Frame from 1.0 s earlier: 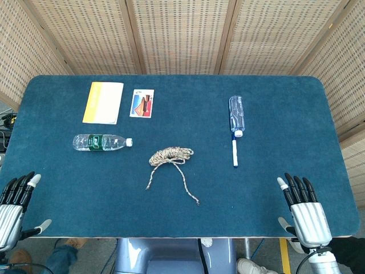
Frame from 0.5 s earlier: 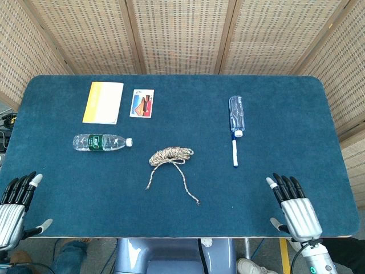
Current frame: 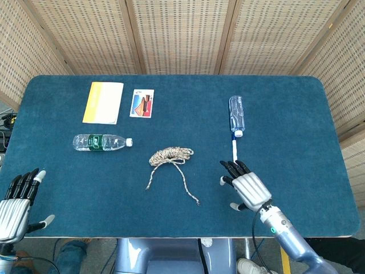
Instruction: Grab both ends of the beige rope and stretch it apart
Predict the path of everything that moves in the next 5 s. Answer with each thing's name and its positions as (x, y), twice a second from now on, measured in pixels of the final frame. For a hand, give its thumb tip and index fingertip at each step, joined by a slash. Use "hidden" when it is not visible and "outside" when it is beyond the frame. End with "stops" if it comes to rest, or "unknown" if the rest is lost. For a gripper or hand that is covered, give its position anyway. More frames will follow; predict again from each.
left robot hand: (53, 216)/(44, 172) (54, 214)/(46, 170) (56, 214)/(48, 170) (56, 214)/(50, 170) (57, 215)/(50, 171) (57, 215)/(52, 171) (58, 215)/(52, 171) (58, 215)/(52, 171) (59, 216)/(53, 172) (62, 213)/(59, 170) (80, 200)/(87, 164)
right robot hand: (232, 204)/(222, 183) (210, 201)/(202, 186) (200, 201)/(195, 188) (196, 203)/(189, 190) (195, 200)/(190, 188) (199, 194)/(195, 183) (199, 192)/(195, 184) (198, 191)/(195, 185) (197, 191)/(194, 185) (198, 189)/(196, 183) (202, 186)/(199, 181)

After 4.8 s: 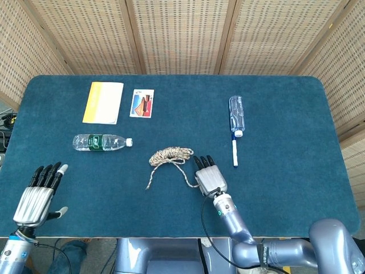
left robot hand: (66, 208)/(66, 166) (101, 187)/(119, 160) (127, 187)/(137, 170) (148, 187)/(153, 178) (151, 186)/(159, 181) (153, 185)/(159, 182) (153, 185)/(158, 183) (155, 185)/(159, 183) (154, 184)/(158, 182) (143, 174)/(147, 172) (114, 158)/(118, 156)
right robot hand: (200, 187)/(197, 181) (204, 186)/(201, 181) (205, 185)/(202, 180) (206, 184)/(204, 179) (207, 184)/(204, 179) (207, 184)/(204, 179) (208, 184)/(205, 179) (208, 184)/(205, 179) (209, 183)/(206, 178) (215, 177)/(212, 172) (236, 167)/(234, 163)

